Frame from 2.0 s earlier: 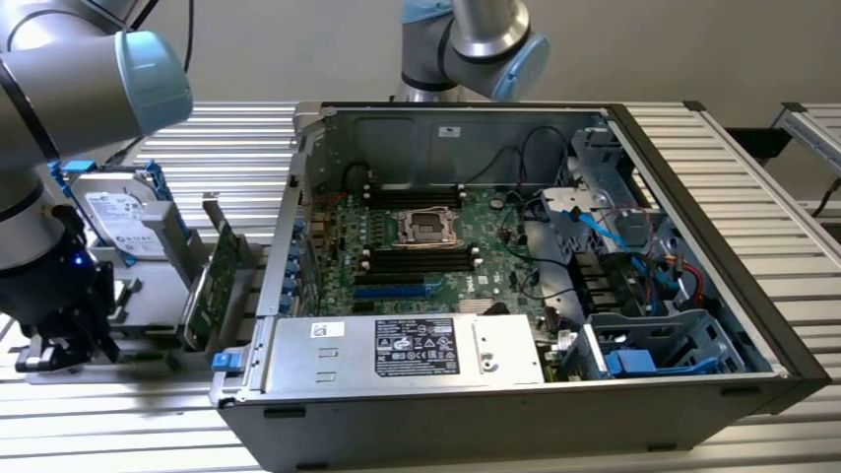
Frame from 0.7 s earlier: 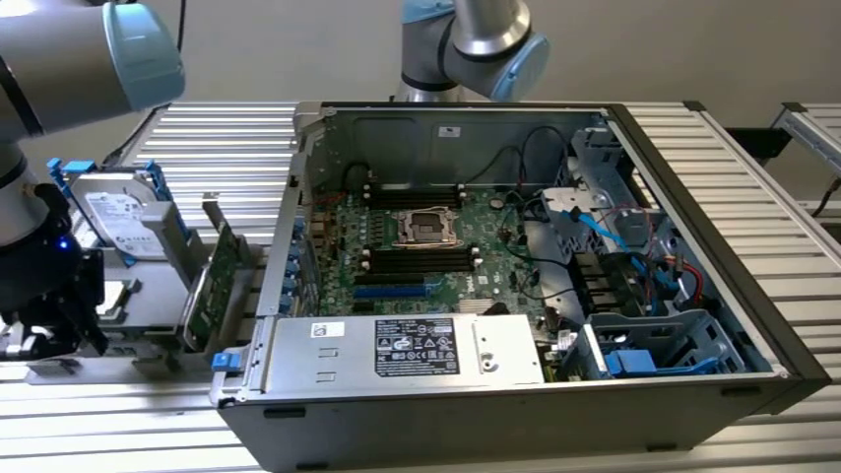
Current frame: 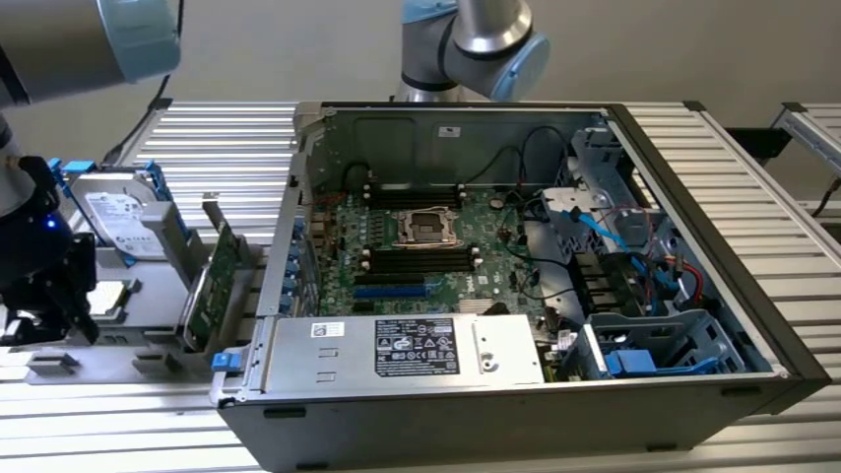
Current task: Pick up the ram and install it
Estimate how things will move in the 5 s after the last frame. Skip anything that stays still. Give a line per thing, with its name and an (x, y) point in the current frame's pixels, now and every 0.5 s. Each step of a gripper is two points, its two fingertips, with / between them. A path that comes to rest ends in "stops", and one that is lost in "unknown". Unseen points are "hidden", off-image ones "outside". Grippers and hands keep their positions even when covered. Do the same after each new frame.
green RAM stick: (80, 334) (76, 323) (75, 312) (79, 301) (84, 289) (88, 278) (98, 268) (115, 258) (137, 250) (157, 242) (177, 234)
gripper: (86, 341)/(84, 344) (83, 329)/(81, 333) (85, 319)/(83, 322) (91, 309)/(89, 312) (96, 296)/(95, 300) (102, 284)/(100, 288) (109, 272)/(107, 275) (127, 263)/(125, 266) (149, 253)/(147, 257) (171, 244)/(169, 247) (194, 235)/(193, 238)

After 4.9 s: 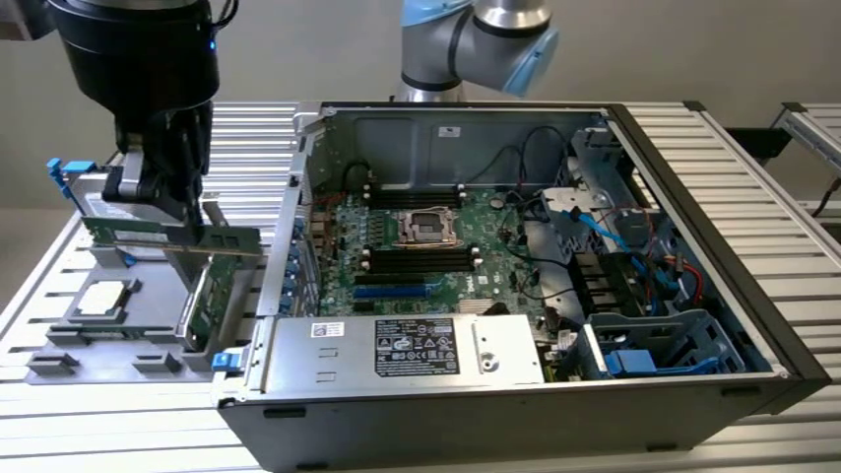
green RAM stick: (172, 235) (196, 227) (221, 221) (249, 217) (276, 215) (305, 214) (332, 210) (358, 204) (384, 198) (391, 189) (398, 179)
gripper: (189, 237)/(188, 240) (213, 228)/(211, 232) (238, 222)/(237, 225) (265, 219)/(264, 222) (292, 218)/(291, 221) (320, 215)/(320, 218) (348, 213)/(348, 216) (376, 208)/(376, 211) (397, 200)/(397, 202) (404, 185)/(405, 187) (410, 173)/(411, 176)

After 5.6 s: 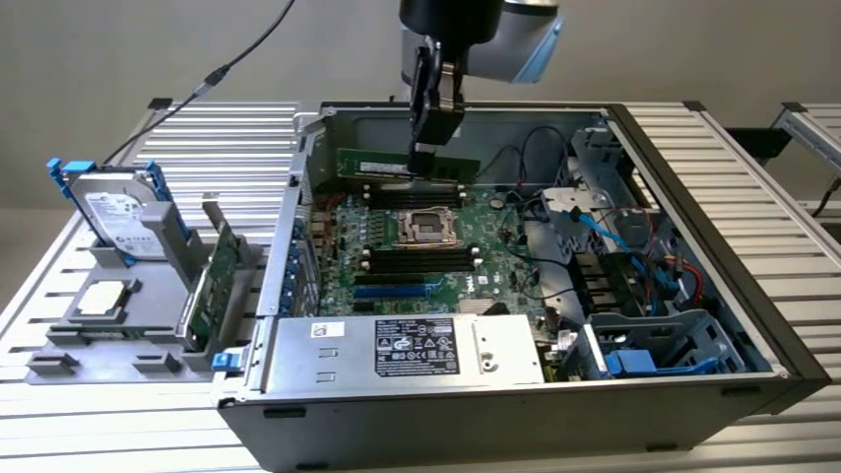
green RAM stick: (407, 167) (415, 164) (422, 162) (424, 161) (426, 160) (426, 164) (427, 167) stops
gripper: (418, 166)/(418, 169) (425, 163)/(426, 165) (432, 162)/(432, 164) (434, 158)/(434, 160) (434, 159)/(435, 161) (434, 162)/(434, 164) (434, 165)/(434, 167) stops

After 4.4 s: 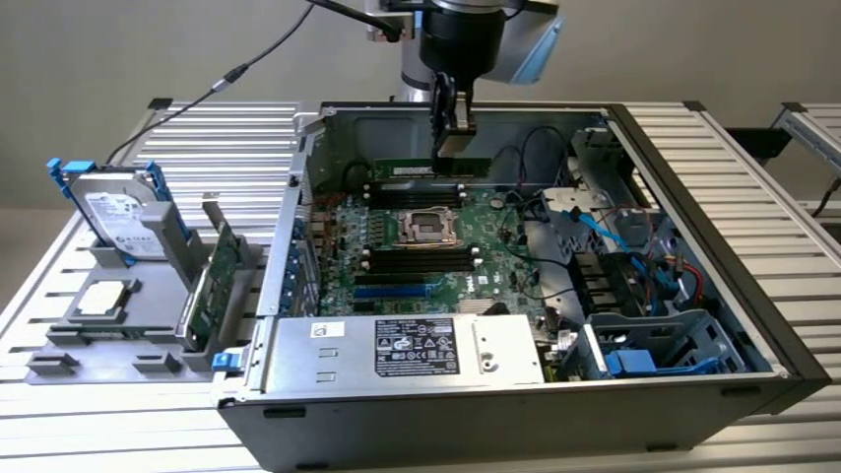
green RAM stick: (432, 168) (432, 168) (432, 168) (431, 169) (422, 174) (420, 182) (421, 191) (423, 199) (424, 207) (426, 214) (426, 220)
gripper: (439, 167)/(440, 169) (439, 167)/(440, 169) (439, 167)/(440, 169) (438, 167)/(438, 169) (426, 171)/(427, 173) (426, 181)/(427, 183) (427, 190)/(428, 192) (430, 198)/(430, 200) (432, 206)/(433, 208) (434, 213)/(434, 215) (433, 219)/(434, 221)

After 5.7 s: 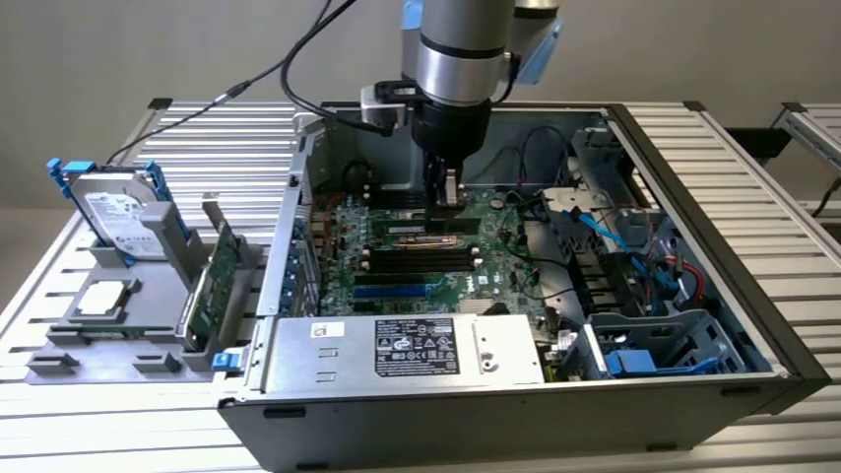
green RAM stick: (426, 227) (425, 233) (424, 237) (423, 240) (423, 242) (422, 243) (422, 245) (422, 248) stops
gripper: (433, 226)/(433, 228) (432, 231)/(432, 233) (431, 236)/(432, 238) (430, 240)/(431, 242) (430, 241)/(430, 243) (430, 242)/(430, 244) (429, 245)/(429, 247) (430, 247)/(430, 249) stops

